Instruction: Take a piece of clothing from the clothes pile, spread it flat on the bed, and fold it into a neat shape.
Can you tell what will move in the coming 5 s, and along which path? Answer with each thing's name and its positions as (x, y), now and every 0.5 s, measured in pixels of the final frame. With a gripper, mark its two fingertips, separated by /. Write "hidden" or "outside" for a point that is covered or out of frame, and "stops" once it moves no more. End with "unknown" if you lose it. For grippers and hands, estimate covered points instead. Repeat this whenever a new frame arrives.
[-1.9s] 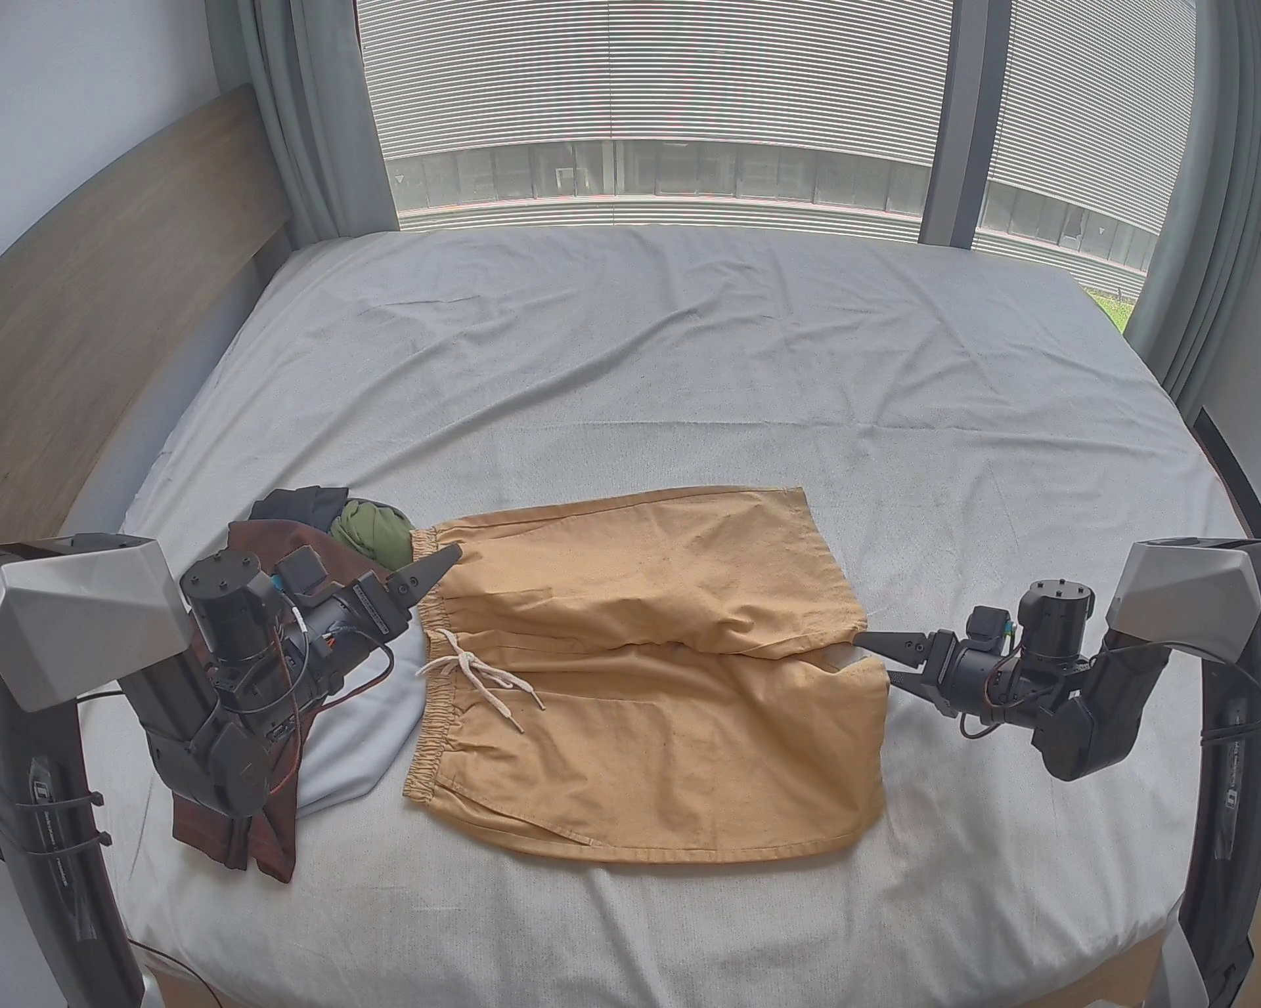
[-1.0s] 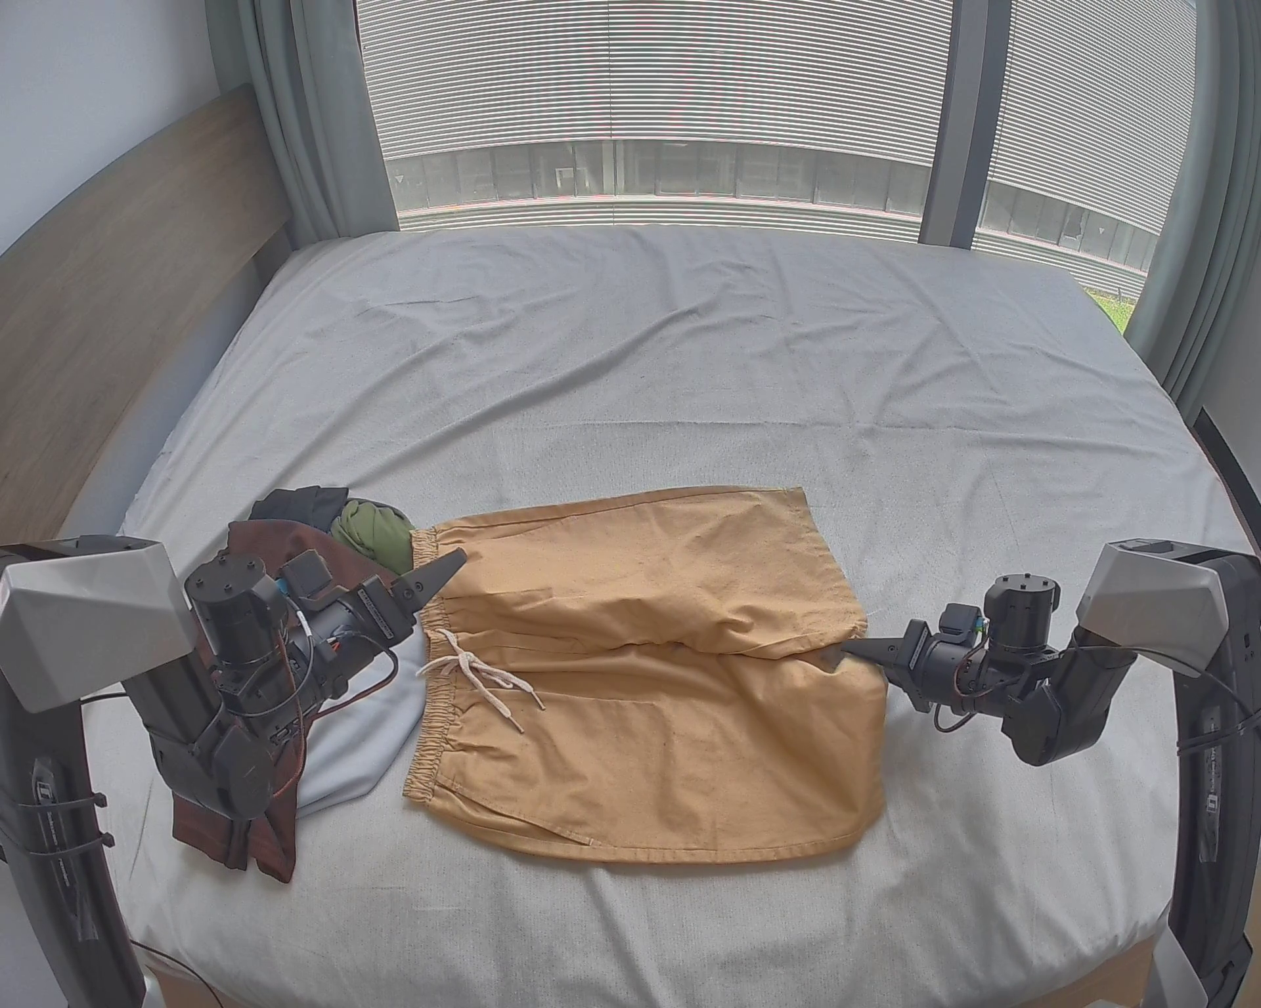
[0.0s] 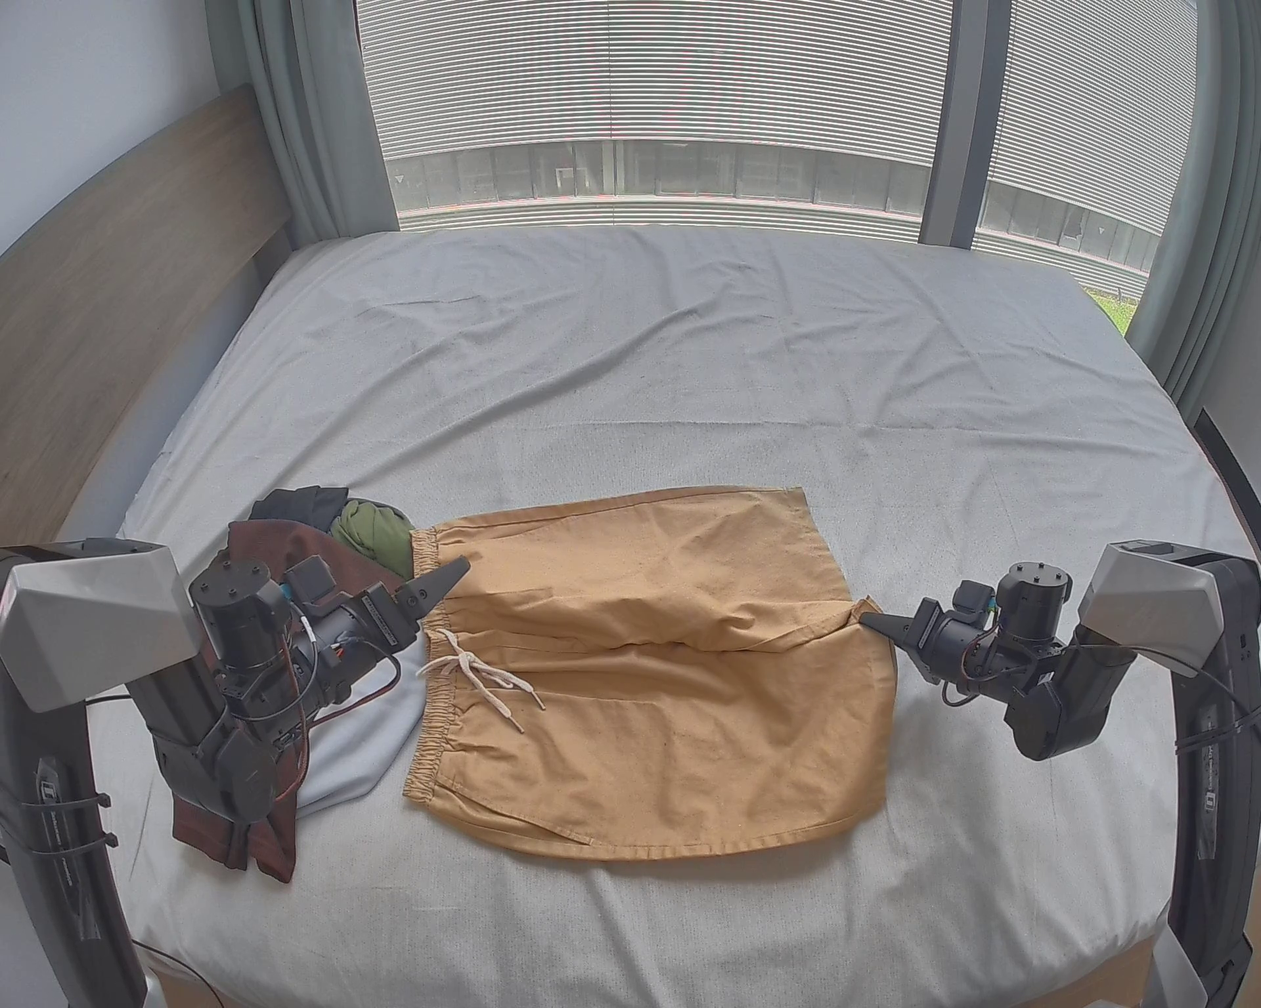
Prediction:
robot's left gripper: (412, 590)/(463, 563) (396, 637)/(453, 618) (378, 726)/(438, 718) (392, 777)/(452, 769) (399, 783)/(458, 774) (426, 783)/(430, 782) (423, 779)/(427, 778) (423, 773)/(427, 772) stops
robot's right gripper: (865, 612)/(866, 615) (863, 577)/(893, 609) (874, 621)/(917, 628) (875, 620)/(917, 626) (874, 621)/(917, 627) (877, 642)/(921, 644) (877, 747)/(926, 735) (835, 801)/(883, 784) (829, 814)/(871, 800) (864, 794)/(904, 783) (859, 813)/(901, 806)

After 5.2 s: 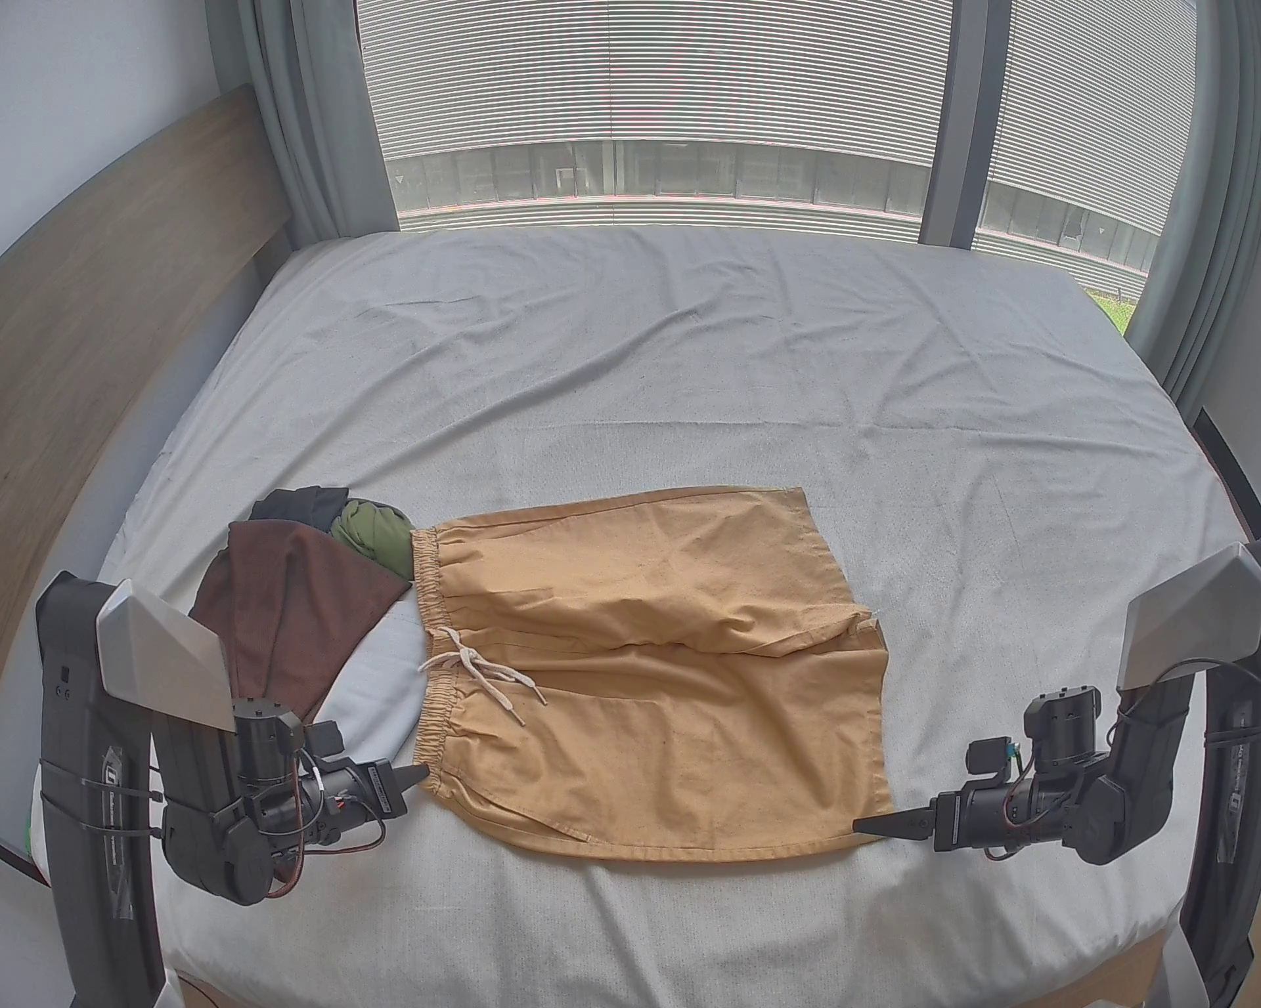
tan drawstring shorts: (652, 673) (651, 673) (650, 673) (650, 676) (651, 687) (651, 696) (648, 687) (645, 679) (644, 656) (648, 633) (657, 620)
robot's left gripper: (421, 766)/(425, 766) (422, 766)/(426, 765) (420, 761)/(423, 760) (416, 762)/(420, 761) (403, 799)/(407, 798) (399, 828)/(403, 828) (399, 844)/(403, 844) (394, 782)/(397, 781) (402, 698)/(405, 696) (395, 664)/(398, 662) (390, 645)/(393, 642)
robot's right gripper: (857, 821)/(899, 815) (844, 827)/(893, 820) (862, 819)/(873, 819) (876, 809)/(879, 809) (894, 836)/(896, 836) (904, 856)/(906, 856) (909, 862)/(911, 861) (906, 779)/(908, 778) (900, 688)/(902, 688) (901, 619)/(903, 619) (899, 556)/(901, 557)

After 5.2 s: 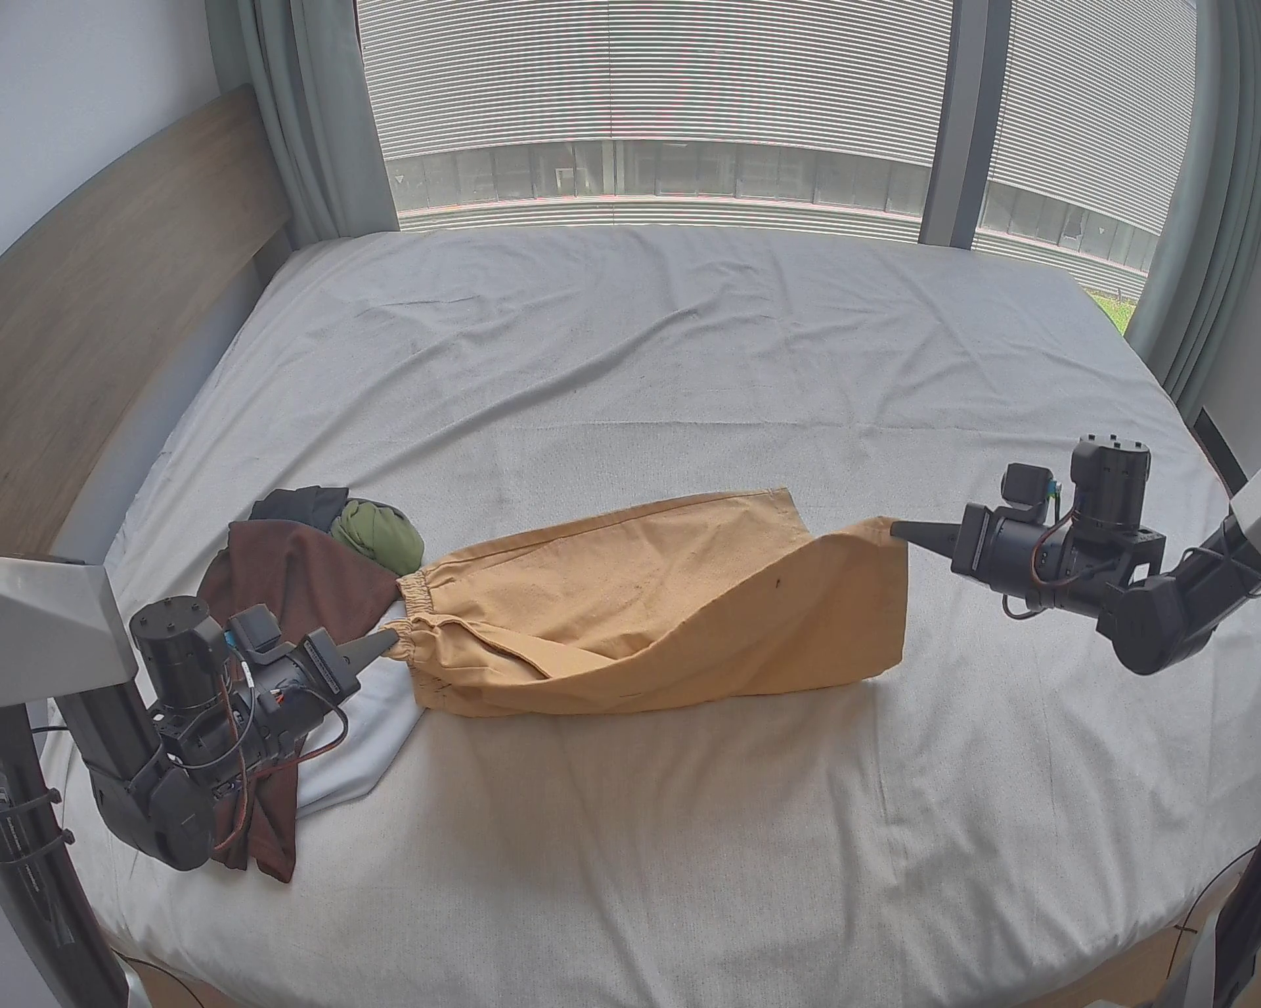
tan drawstring shorts: (660, 614) (660, 600) (656, 591) (654, 587) (650, 585) (646, 587) (644, 589) (638, 594) (632, 599) stops
robot's left gripper: (389, 636)/(392, 633) (381, 613)/(383, 610) (371, 595)/(374, 592) (375, 593)/(377, 590) (383, 579)/(385, 576) (384, 571)/(386, 568) (383, 572)/(386, 569) (365, 587)/(402, 539) (356, 583)/(394, 532) (364, 591)/(414, 552) (374, 602)/(426, 566)
robot's right gripper: (895, 524)/(898, 525) (881, 472)/(883, 473) (856, 445)/(859, 446) (840, 445)/(842, 447) (825, 435)/(828, 436) (815, 443)/(818, 445) (813, 451)/(815, 452) (795, 427)/(835, 445) (800, 457)/(852, 483) (818, 548)/(873, 572) (790, 613)/(847, 630)

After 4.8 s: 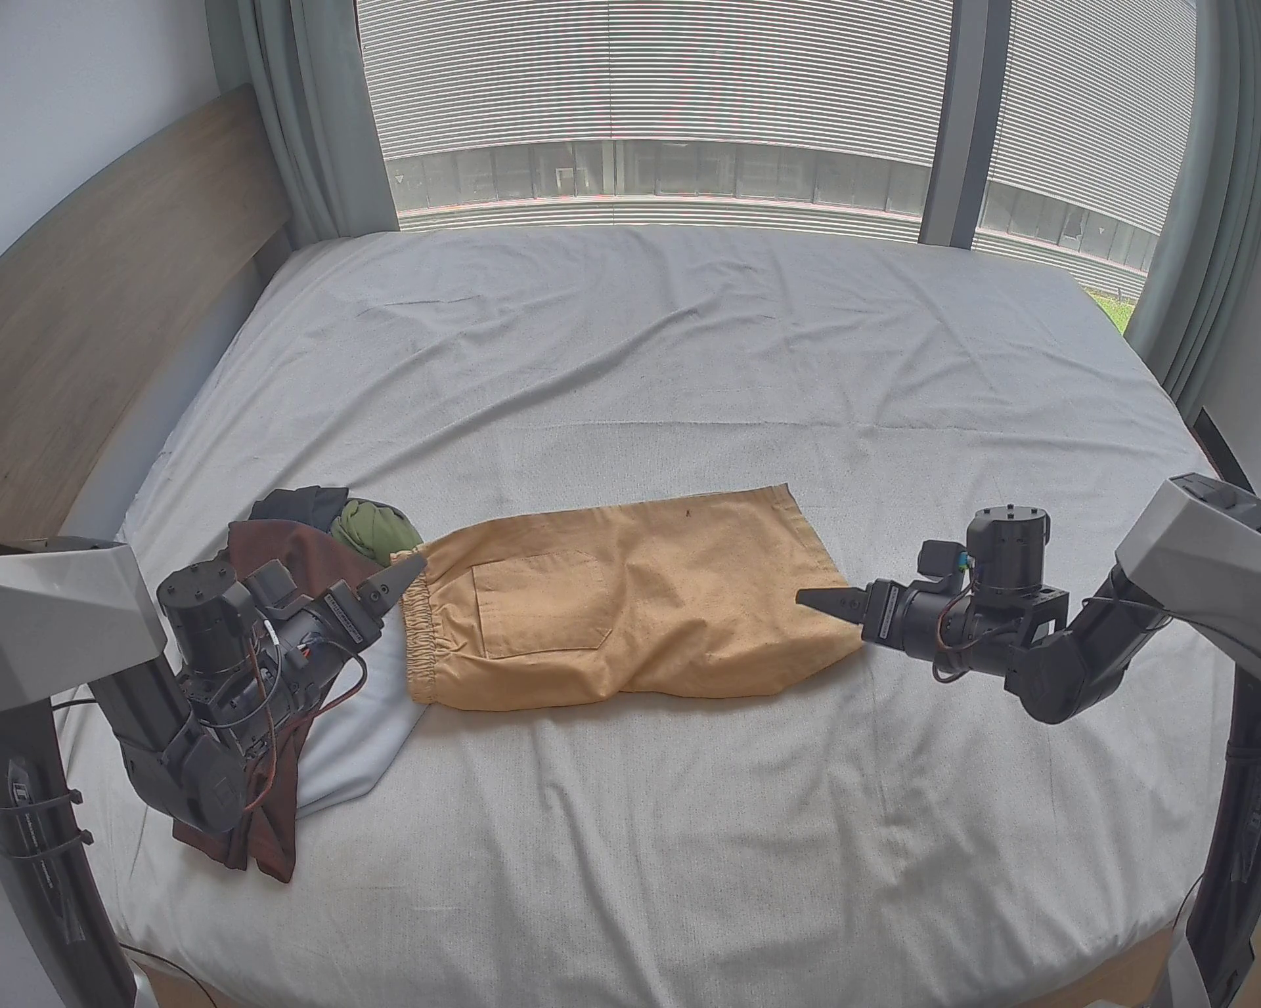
tan drawstring shorts: (628, 602) (628, 602) (628, 602) (629, 603) (630, 604) (645, 619) (676, 649) (705, 687) (713, 701) stops
robot's left gripper: (369, 596)/(421, 559) (375, 606)/(428, 571) (376, 612)/(428, 576) (374, 614)/(427, 578) (373, 613)/(426, 577) (376, 617)/(428, 582) (377, 619)/(429, 583) (377, 619)/(429, 583) (383, 630)/(436, 596) (408, 679)/(468, 654) (435, 721)/(496, 699)
robot's right gripper: (801, 590)/(858, 608) (781, 640)/(838, 655) (764, 644)/(821, 658) (725, 630)/(784, 641) (729, 636)/(767, 643) (764, 649)/(769, 649) (807, 687)/(812, 687) (843, 752)/(848, 752) (819, 773)/(874, 769) (794, 854)/(863, 837) (749, 826)/(816, 794)

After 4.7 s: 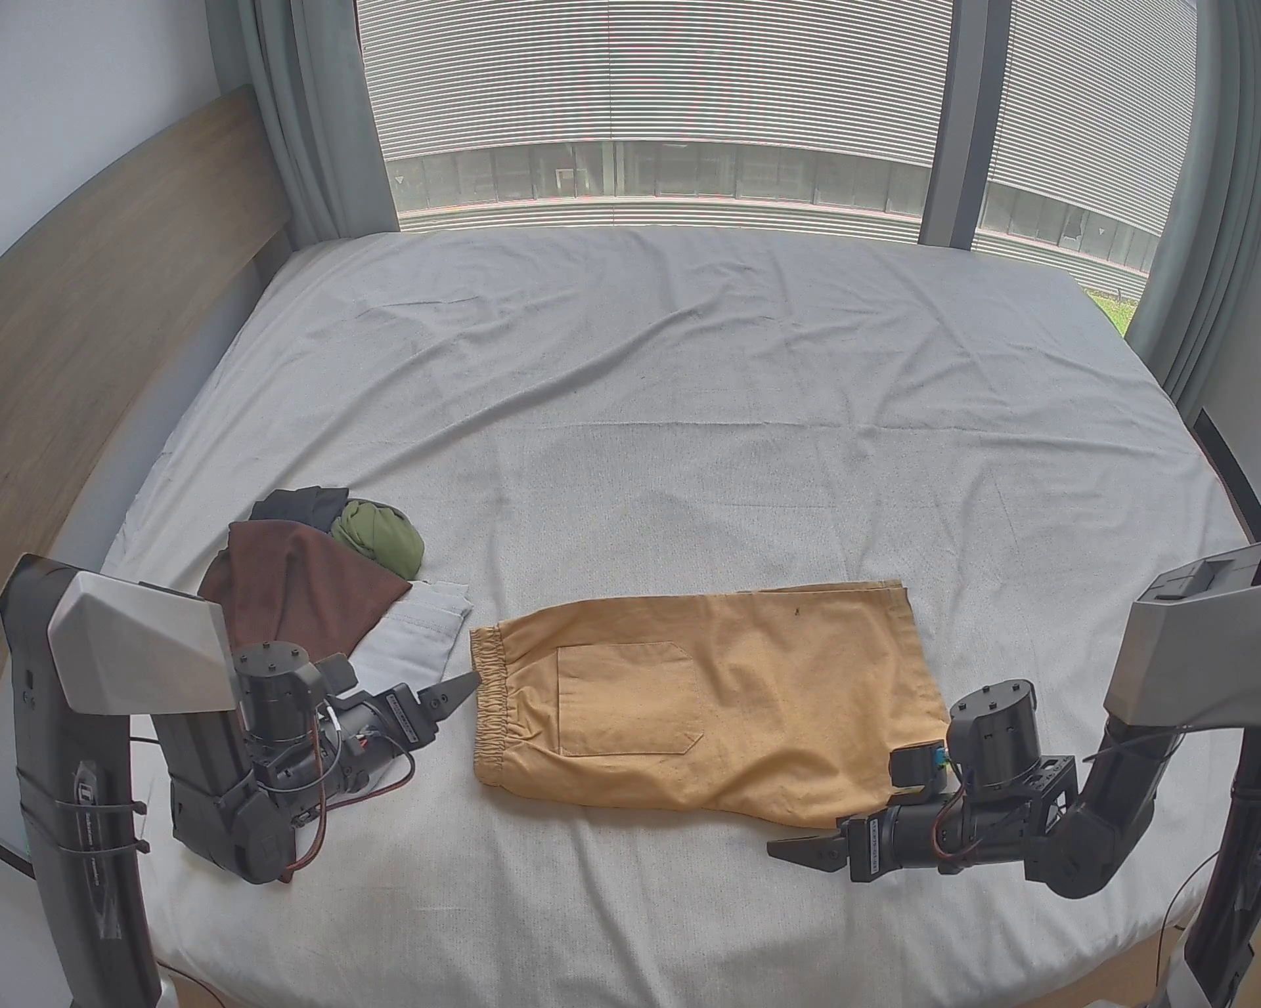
robot's left gripper: (416, 699)/(476, 675) (441, 731)/(502, 709) (453, 744)/(514, 722) (477, 761)/(537, 737) (501, 751)/(559, 721) (488, 778)/(549, 743) (504, 744)/(565, 706) (498, 713)/(554, 669) (499, 722)/(555, 677) (487, 710)/(549, 671) (515, 694)/(525, 687)
robot's right gripper: (772, 841)/(840, 817) (740, 801)/(806, 769) (758, 725)/(822, 696) (759, 707)/(823, 681) stops

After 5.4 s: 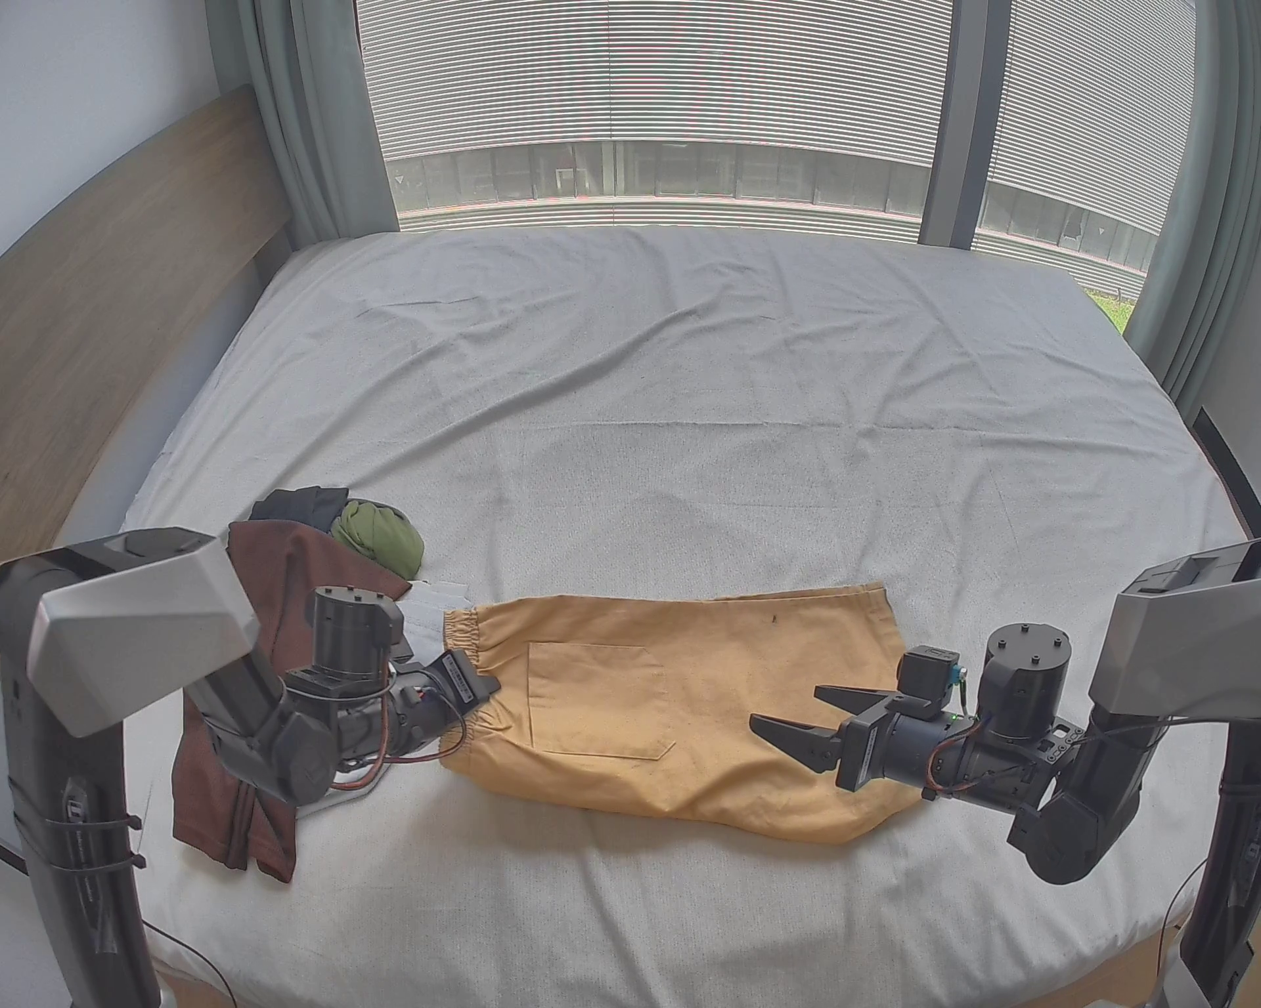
tan drawstring shorts: (692, 707) (628, 711) (634, 709) (664, 705) (699, 701) (724, 713) (736, 721) (738, 723) stops
robot's left gripper: (488, 686)/(496, 681) (416, 662)/(423, 656) (434, 645)/(442, 639) (508, 620)/(517, 613) (612, 594)/(621, 587) (682, 630)/(693, 623) (724, 663)/(735, 658) (749, 664)/(759, 659) (734, 675)/(809, 638) (691, 689)/(778, 648) (538, 658)/(615, 609)
robot's right gripper: (755, 712)/(819, 684) (753, 718)/(817, 689) (755, 717)/(819, 689) (771, 697)/(834, 672) (817, 638)/(878, 623) (841, 614)/(901, 605) (850, 600)/(909, 592) (854, 596)/(913, 588) (857, 593)/(915, 586) (855, 620)/(913, 614) (852, 661)/(912, 654)

